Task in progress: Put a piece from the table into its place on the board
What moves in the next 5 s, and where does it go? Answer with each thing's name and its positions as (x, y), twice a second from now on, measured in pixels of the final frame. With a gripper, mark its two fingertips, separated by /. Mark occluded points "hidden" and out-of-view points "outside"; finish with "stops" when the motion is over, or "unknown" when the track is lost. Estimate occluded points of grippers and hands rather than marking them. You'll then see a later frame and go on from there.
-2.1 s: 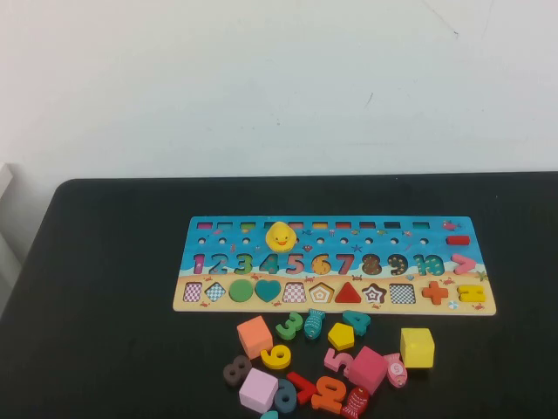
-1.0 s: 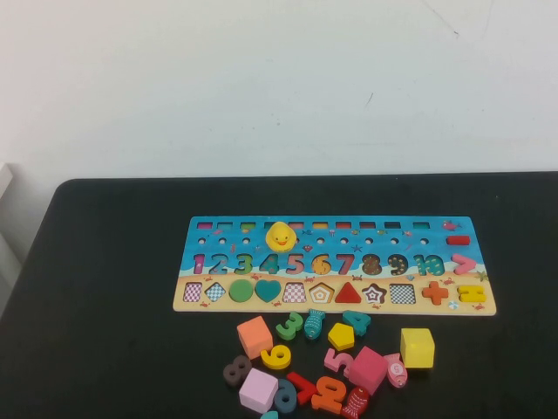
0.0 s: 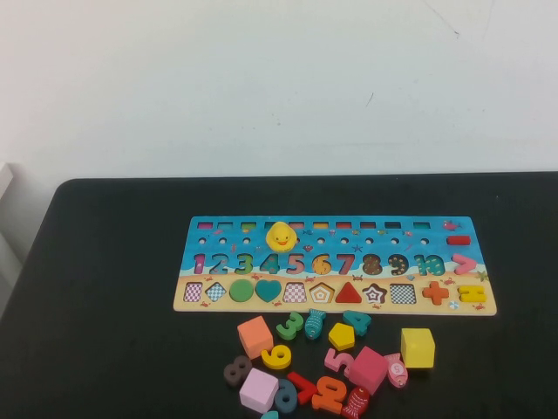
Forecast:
robot's right gripper: outside outside (520, 287)/(521, 285) (443, 296)/(444, 295) (396, 317)/(397, 315) (343, 338)/(359, 321) (345, 349)/(366, 334) (336, 343)/(356, 328) (321, 341)/(344, 320) (323, 330)/(344, 307) (329, 340)/(348, 315)

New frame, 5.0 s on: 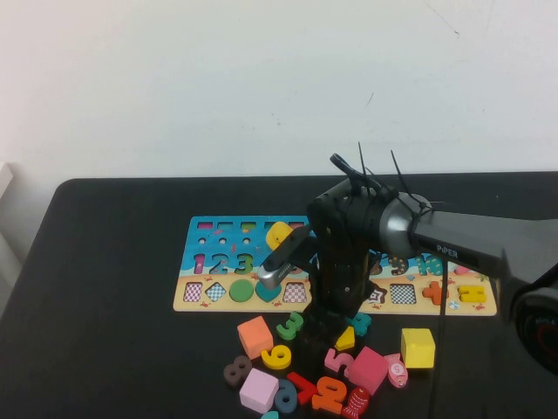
teal number 4: (357, 322) (359, 324) (360, 324) (362, 322) (362, 322) (363, 324) (366, 323) (371, 322) stops
robot's right gripper: (329, 340)/(348, 315) (333, 347)/(349, 321) (323, 349)/(336, 322) (335, 339)/(348, 312) (328, 339)/(344, 315) (333, 348)/(347, 323) (342, 345)/(352, 330) (333, 344)/(356, 321) (333, 347)/(363, 327) (322, 349)/(355, 332) (330, 344)/(347, 335)

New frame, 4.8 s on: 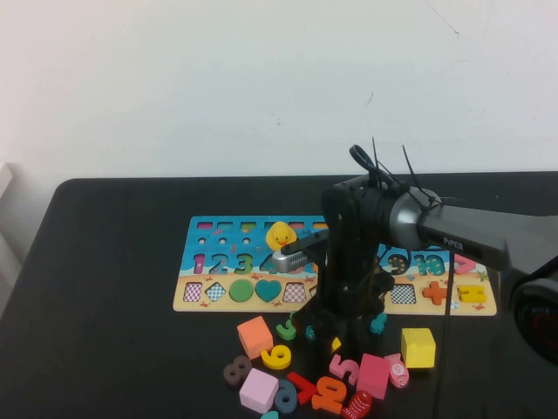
yellow pentagon piece: (337, 341) (336, 332) (336, 323) (331, 301) (322, 281) (324, 288) (325, 288) (330, 284) stops
robot's right gripper: (324, 347)/(353, 332) (329, 331)/(338, 326) (333, 332)/(342, 326) (320, 298)/(328, 293) (307, 280)/(315, 275) (315, 291)/(326, 284) (317, 293)/(341, 279) (327, 272)/(351, 257) (327, 270)/(345, 260) (308, 287)/(338, 264) (316, 301)/(345, 279)

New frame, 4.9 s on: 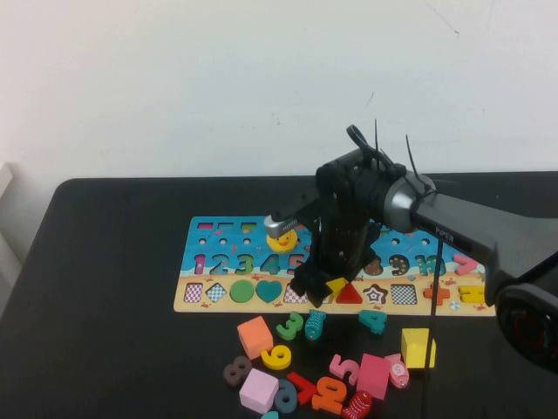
yellow pentagon piece: (334, 285) (332, 284) (329, 283) (320, 286) (321, 291) (321, 292) (322, 293) (326, 294) (328, 295) (330, 295) (334, 294)
robot's right gripper: (315, 299)/(344, 276) (319, 298)/(343, 279) (324, 293)/(342, 279) (303, 299)/(321, 286) (310, 297)/(329, 284) (311, 299)/(330, 286) (314, 300)/(333, 288) (313, 306)/(343, 286) (304, 277)/(334, 257) (300, 281)/(301, 280) (310, 290)/(311, 290)

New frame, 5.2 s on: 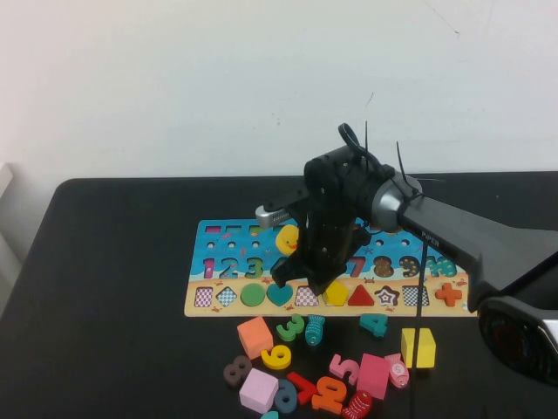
robot's right gripper: (316, 287)/(317, 287) (316, 276)/(317, 275) (297, 223)/(298, 223) (259, 105)/(261, 104) (328, 164)/(329, 163) (526, 259)/(528, 258) outside outside outside outside outside

